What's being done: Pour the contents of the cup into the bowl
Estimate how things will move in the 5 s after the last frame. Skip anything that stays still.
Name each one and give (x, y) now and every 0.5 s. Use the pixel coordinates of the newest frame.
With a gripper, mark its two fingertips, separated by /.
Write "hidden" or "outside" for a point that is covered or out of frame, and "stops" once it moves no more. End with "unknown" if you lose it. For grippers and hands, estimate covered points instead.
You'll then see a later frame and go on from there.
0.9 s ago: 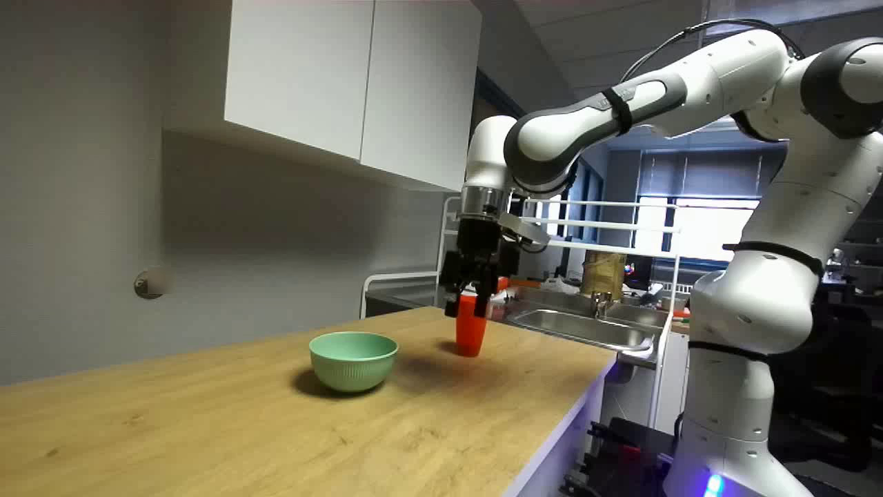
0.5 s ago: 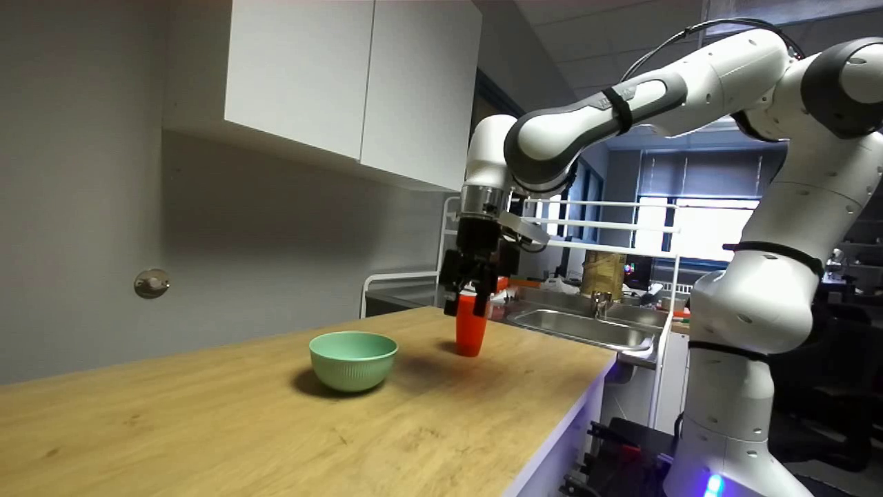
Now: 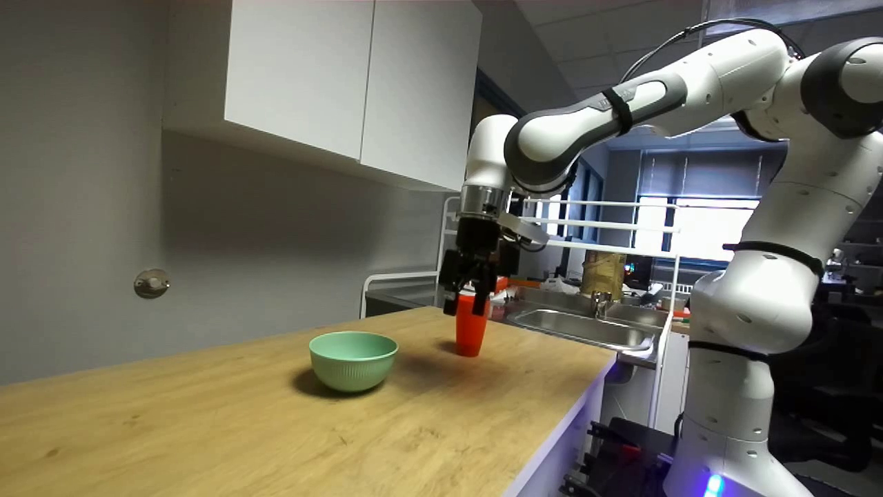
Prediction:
red plastic cup: (470, 324) (470, 324) (470, 324) (470, 324) (470, 324) (470, 324) (467, 323) (448, 305) (422, 282) (396, 288) (375, 289)
gripper: (475, 313)/(450, 314) (476, 288)/(448, 286) (499, 268)/(469, 261) (514, 284)/(483, 278) (511, 305)/(479, 300) (497, 316)/(479, 314) (483, 316)/(482, 316) (464, 298)/(462, 297) (438, 271)/(436, 271) (412, 271)/(410, 272) (385, 274)/(384, 275)

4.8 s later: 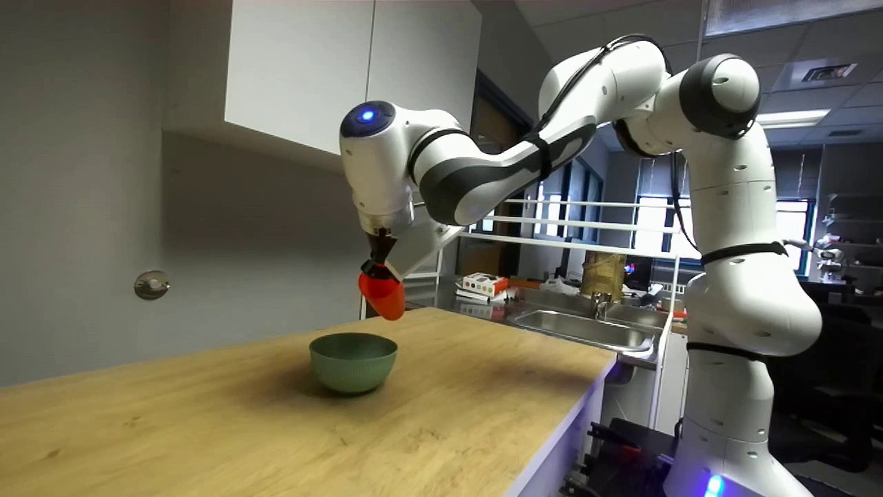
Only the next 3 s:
red plastic cup: (382, 293) (365, 285) (354, 280) (359, 283) hidden hidden hidden
gripper: (397, 275)/(396, 276) (372, 267)/(370, 268) (376, 252)/(375, 253) (386, 256)/(385, 257) (379, 257)/(378, 258) (378, 249)/(377, 250) (382, 247)/(381, 249)

